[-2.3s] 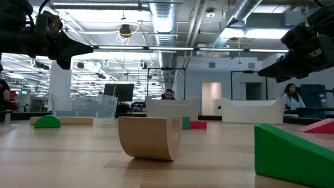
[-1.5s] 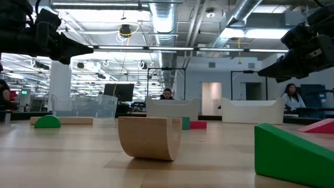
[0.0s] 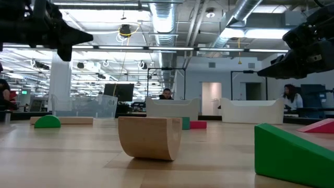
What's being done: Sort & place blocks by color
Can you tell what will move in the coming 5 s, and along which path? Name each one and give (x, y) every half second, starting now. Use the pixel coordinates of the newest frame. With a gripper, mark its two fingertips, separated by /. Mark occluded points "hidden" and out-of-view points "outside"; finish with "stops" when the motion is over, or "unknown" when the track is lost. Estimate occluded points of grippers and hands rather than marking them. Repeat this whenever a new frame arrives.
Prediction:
flat wooden plank block: (62, 121) (62, 121) (62, 121) (62, 121) (70, 111) (84, 91) (85, 86) (85, 99) (84, 111) (84, 115) (85, 115)
robot's left gripper: (93, 39)/(93, 39) (99, 59)/(97, 54) (86, 80)/(85, 75) (73, 113)/(72, 112) (67, 125)/(66, 127) (97, 76)/(98, 76) (89, 88)/(91, 88) (88, 98)/(90, 99) (88, 99)/(91, 100) (93, 79)/(98, 79) (107, 42)/(108, 32)

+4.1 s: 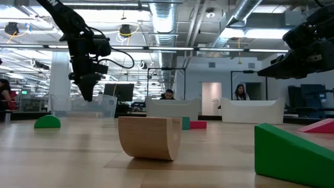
robot's left gripper: (86, 99)/(89, 101) (101, 70)/(106, 67) (104, 44)/(104, 32) (89, 57)/(85, 46) (79, 84)/(74, 77) (123, 30)/(119, 19) (127, 10)/outside (107, 4)/outside outside (104, 1)/outside (106, 11)/outside
robot's right gripper: (259, 75)/(259, 76) (259, 75)/(259, 76) (259, 75)/(259, 76) (259, 75)/(259, 76) (259, 75)/(259, 76) (259, 75)/(259, 76) (259, 75)/(259, 76) (257, 72)/(257, 73) (253, 37)/(252, 39) (246, 47)/(245, 52) (234, 79)/(232, 83)

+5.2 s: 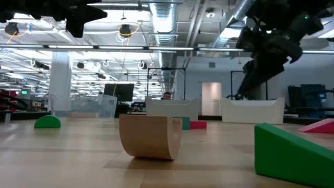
red wedge block: (325, 126) (325, 126) (325, 126) (318, 124) (307, 123) (292, 122) (289, 123) (286, 123) (258, 100) (245, 92) hidden
robot's left gripper: (106, 13)/outside (106, 12)/outside (108, 11)/outside (107, 14)/(100, 1) (107, 14)/(100, 1) (106, 19)/(100, 6) (106, 20)/(99, 7) (106, 22)/(100, 8) (107, 24)/(101, 11) stops
robot's right gripper: (245, 91)/(240, 93) (275, 75)/(268, 80) (328, 110)/(318, 111) (333, 132)/(324, 130) (315, 129)/(315, 129) (310, 128)/(306, 127) (295, 108)/(282, 109) (300, 135)/(284, 133) (254, 102)/(253, 102) (246, 95)/(249, 95) (242, 95)/(249, 94)

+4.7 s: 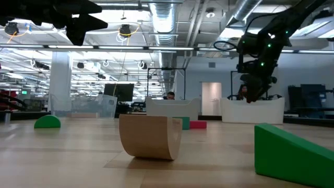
robot's left gripper: (107, 24)/(101, 11) (107, 25)/(102, 11) (108, 25)/(105, 11) (108, 22)/(105, 9) (107, 21)/(104, 4) (100, 5)/outside (100, 13)/outside (108, 24)/(103, 9) (104, 12)/outside (100, 21)/(95, 6) (84, 65)/(77, 61)
robot's right gripper: (248, 102)/(254, 100) (228, 76)/(234, 77) (194, 43)/(196, 50) (178, 47)/(178, 55) (177, 45)/(177, 53) (176, 42)/(176, 51) (177, 41)/(176, 51) (186, 47)/(182, 57) (167, 72)/(164, 78) (161, 75)/(158, 79) (161, 73)/(158, 78)

